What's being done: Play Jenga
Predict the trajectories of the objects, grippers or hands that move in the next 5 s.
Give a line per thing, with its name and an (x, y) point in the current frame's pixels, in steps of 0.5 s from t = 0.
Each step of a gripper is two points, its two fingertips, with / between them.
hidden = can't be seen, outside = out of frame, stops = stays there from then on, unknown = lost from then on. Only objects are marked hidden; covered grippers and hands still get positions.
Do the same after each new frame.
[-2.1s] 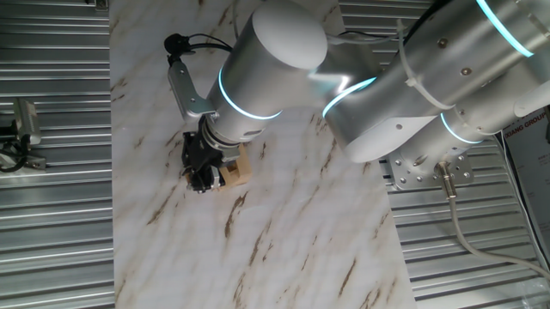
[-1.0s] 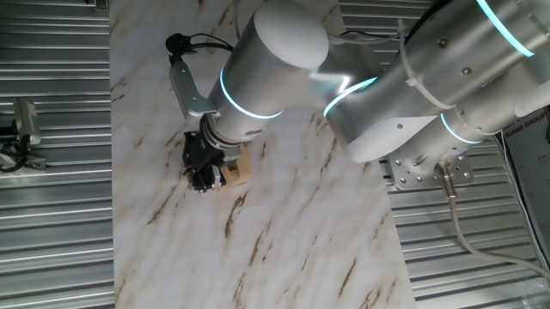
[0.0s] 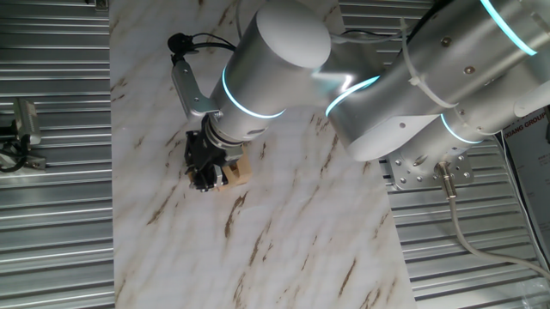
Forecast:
wooden Jenga block: (225, 168) (223, 169) (221, 169) (219, 170) (219, 170) (218, 171) (217, 172) (215, 173) (213, 173) stops
wooden Jenga block: (208, 169) (206, 170) (204, 170) (202, 171) (201, 171) (200, 172) (199, 172) (197, 173) (195, 174) (192, 176) (191, 176)
wooden Jenga block: (204, 171) (202, 171) (199, 172) (198, 172) (197, 173) (196, 173) (194, 174) (192, 175) (191, 176) stops
gripper: (192, 185)/(189, 175) (190, 185)/(186, 176) (189, 186)/(185, 176) (187, 186)/(183, 177) (186, 187)/(182, 177) (185, 187)/(182, 178) (184, 188)/(180, 178) (183, 189)/(179, 179) (181, 190)/(177, 180) (178, 191)/(175, 181) (176, 192)/(173, 182)

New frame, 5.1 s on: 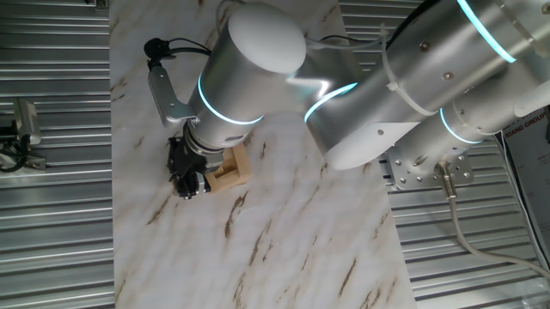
wooden Jenga block: (209, 175) (207, 176) (204, 176) (202, 178) stops
wooden Jenga block: (191, 177) (188, 177) (186, 178) (184, 179) stops
wooden Jenga block: (187, 179) (185, 179) (183, 180) (181, 181) stops
gripper: (176, 192)/(173, 182) (174, 193)/(170, 184) (172, 194)/(168, 184) (170, 195)/(166, 185) stops

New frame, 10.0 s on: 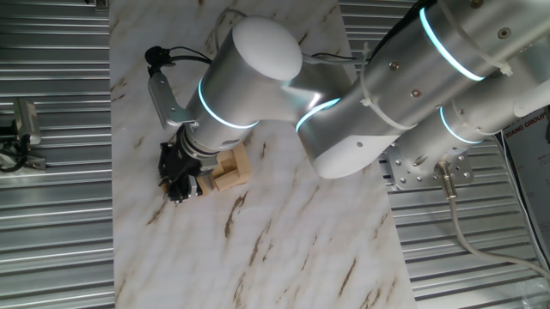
gripper: (167, 197)/(163, 187) (167, 198)/(162, 186) (168, 200)/(162, 184) (166, 200)/(159, 184) (162, 198)/(156, 181) (165, 194)/(160, 176) (175, 181)/(172, 172) (182, 178)/(179, 169) (181, 178)/(178, 169) (183, 178)/(181, 169) (188, 176)/(185, 167)

